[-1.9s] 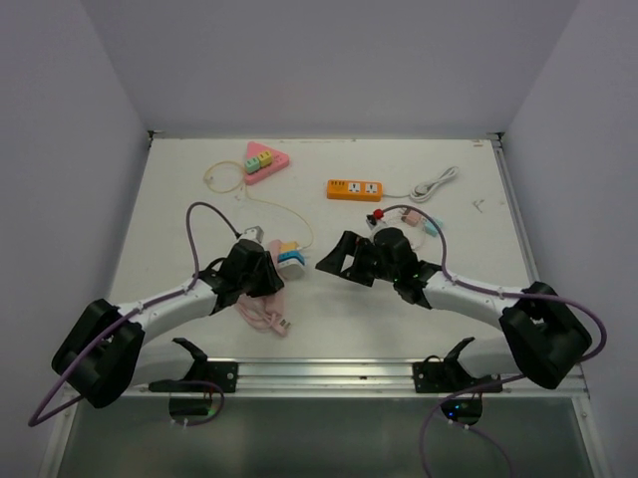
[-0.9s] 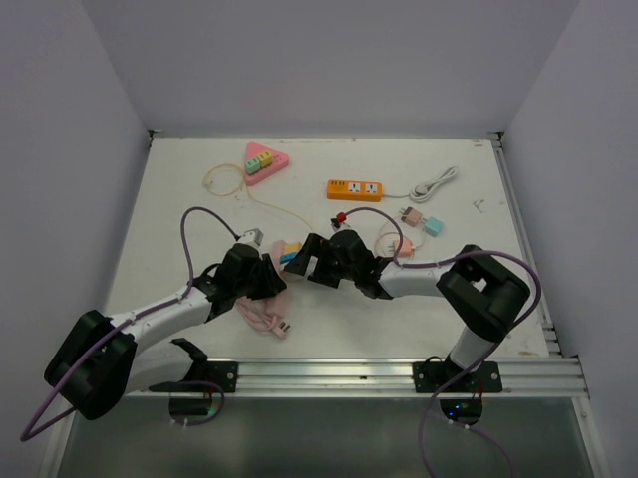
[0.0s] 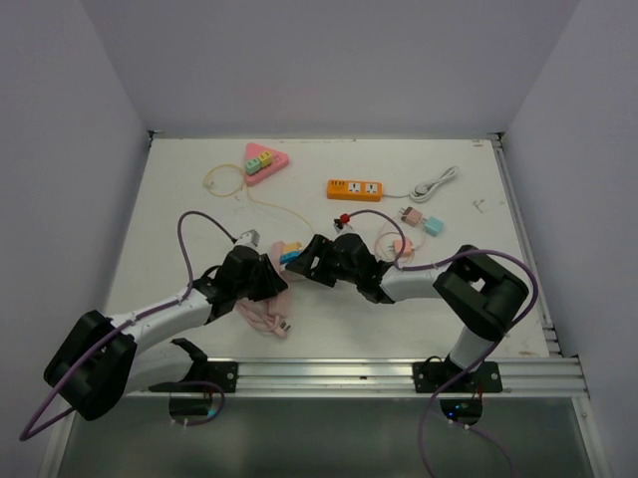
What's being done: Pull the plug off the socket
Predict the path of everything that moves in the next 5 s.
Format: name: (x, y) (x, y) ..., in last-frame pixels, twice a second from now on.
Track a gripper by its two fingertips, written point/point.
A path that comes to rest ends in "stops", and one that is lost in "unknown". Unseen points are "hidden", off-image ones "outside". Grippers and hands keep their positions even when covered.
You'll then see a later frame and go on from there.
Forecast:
white plug adapter: (294, 269) (300, 266) (342, 248) (416, 247) (437, 251) (439, 256) hidden (440, 257) hidden hidden hidden
yellow charger with cable: (292, 249) (295, 245) (278, 246) (278, 246) (277, 246) (279, 247) (283, 249) (287, 251) stops
robot's right gripper: (288, 266)/(304, 273) (295, 262)/(311, 269) (316, 239)/(332, 248) (418, 232)/(433, 248) (430, 241)/(443, 259) (429, 241)/(449, 266) (384, 237)/(407, 255) (310, 251)/(334, 261) (282, 257)/(306, 265) (282, 257)/(301, 264) (283, 259)/(300, 265)

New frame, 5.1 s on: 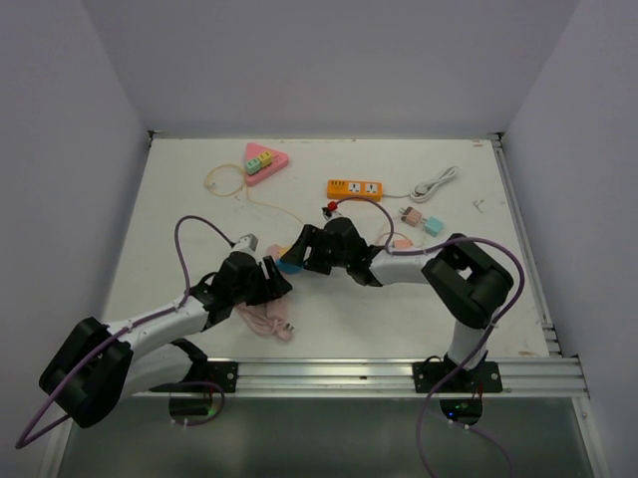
blue plug adapter: (289, 265) (287, 270) (291, 268) (310, 258) (362, 244) (372, 247) (376, 240) (375, 236) hidden (375, 235) (375, 235)
robot's right gripper: (283, 260)/(300, 265) (280, 266)/(298, 270) (287, 266)/(305, 270) (291, 258)/(308, 263) (356, 231)/(373, 243) (367, 237)/(382, 252) (370, 229)/(389, 250) (368, 221)/(390, 239) (311, 244)/(333, 253) (286, 257)/(303, 262) (286, 261)/(293, 263)

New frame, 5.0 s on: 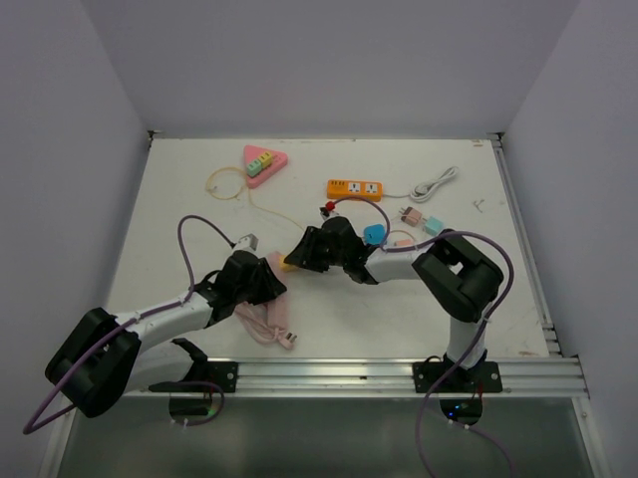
yellow charger with cable: (289, 263) (290, 263) (299, 259) (317, 244) (338, 205) (393, 186) (433, 190) hidden (418, 240) (423, 242) (423, 242)
robot's left gripper: (277, 291)/(285, 288) (278, 291)/(285, 288) (285, 288)/(293, 285) (275, 289)/(283, 285) (270, 289)/(278, 285) (268, 290)/(276, 286) (268, 290)/(276, 286) (267, 292)/(275, 288) (272, 291)/(279, 288) (279, 284)/(288, 281) (254, 270)/(282, 259)
robot's right gripper: (286, 261)/(293, 263) (289, 261)/(296, 263) (300, 256)/(307, 259) (318, 239)/(325, 242) (337, 205)/(345, 206) (396, 183)/(406, 185) (438, 190)/(449, 195) (415, 243)/(424, 248) (416, 232)/(428, 242) (417, 222)/(442, 240) (348, 249)/(378, 249)

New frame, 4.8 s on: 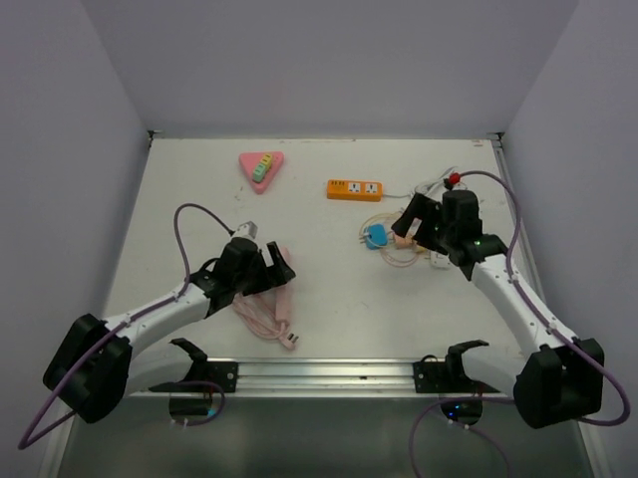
pink power strip with cord: (278, 292) (278, 292) (273, 289) (281, 267) (311, 216) (323, 190) stops
robot's left gripper: (267, 282)/(293, 273) (213, 246)/(242, 230) (157, 255)/(188, 233) (155, 256)/(187, 234) (157, 256)/(188, 234) (172, 255)/(204, 238) (194, 242)/(224, 226) (216, 179)/(240, 164) (233, 178)/(251, 164) (242, 175)/(252, 163) (248, 172)/(254, 163)
robot's right gripper: (393, 227)/(421, 238) (297, 289)/(326, 274) (262, 337)/(286, 310) (285, 309)/(295, 299) (331, 239)/(343, 232) (321, 214)/(344, 203) (317, 194)/(349, 185) (336, 225)/(365, 213) (336, 241)/(362, 229) stops

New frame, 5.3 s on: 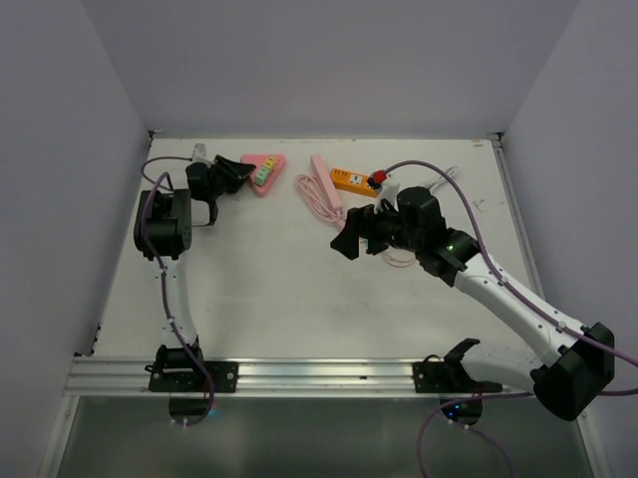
pink triangular socket: (262, 171) (266, 210) (265, 237) (263, 259) (262, 269) (264, 270) (263, 270) (266, 270) (268, 268) (261, 264) (262, 265)
green cube plug: (261, 175) (274, 218) (278, 247) (276, 271) (275, 280) (277, 282) (278, 282) (281, 281) (288, 282) (317, 272) (382, 254)
yellow cube plug: (268, 164) (278, 204) (280, 232) (278, 254) (277, 265) (279, 266) (278, 265) (282, 264) (284, 263) (277, 259) (279, 260)
robot's left gripper: (250, 173)/(254, 168) (252, 212)/(257, 207) (254, 249)/(260, 247) (250, 270)/(257, 267) (252, 271)/(259, 268) (253, 271)/(260, 268) (256, 276)/(269, 271) (260, 275)/(267, 272) stops
robot's right gripper: (332, 243)/(357, 232) (322, 253)/(346, 246) (296, 270)/(319, 272) (282, 276)/(302, 279) (270, 277)/(285, 279) (272, 280)/(279, 282) (272, 281)/(279, 282) (276, 281)/(282, 283) (285, 279)/(292, 281) (307, 270)/(314, 273) (393, 253)/(399, 258)

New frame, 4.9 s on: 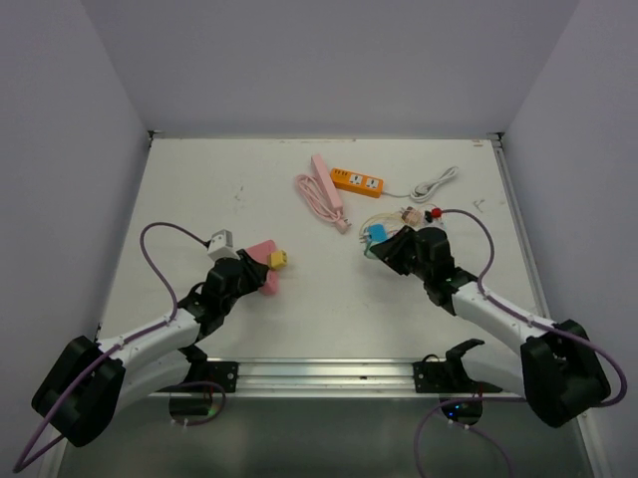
pink triangular socket: (261, 264) (266, 267) (271, 268) (274, 269) (276, 271) (277, 271) (281, 273) (286, 269) (270, 265) stops
green cube plug: (373, 250) (403, 262) (407, 265) hidden hidden hidden hidden hidden hidden (407, 265) hidden
yellow cube plug: (277, 259) (283, 262) (288, 264) (290, 266) (292, 268) (292, 269) (296, 271) (303, 267) (318, 259) (355, 241) (376, 266)
robot's left gripper: (258, 270)/(266, 267) (263, 272)/(271, 269) (267, 273)/(275, 270) (270, 274)/(278, 272) (271, 274)/(279, 272) (272, 275)/(280, 273) (273, 277)/(281, 274) (279, 275)/(287, 271) (263, 272)/(271, 268) stops
robot's right gripper: (371, 249)/(377, 253) (397, 256)/(401, 261) (410, 242)/(429, 259) (352, 255)/(373, 264) (293, 260)/(316, 267) (286, 266)/(297, 269) (291, 267)/(297, 269) (299, 263)/(305, 266) (315, 253)/(321, 256) (350, 236)/(356, 239) (374, 264)/(380, 267)

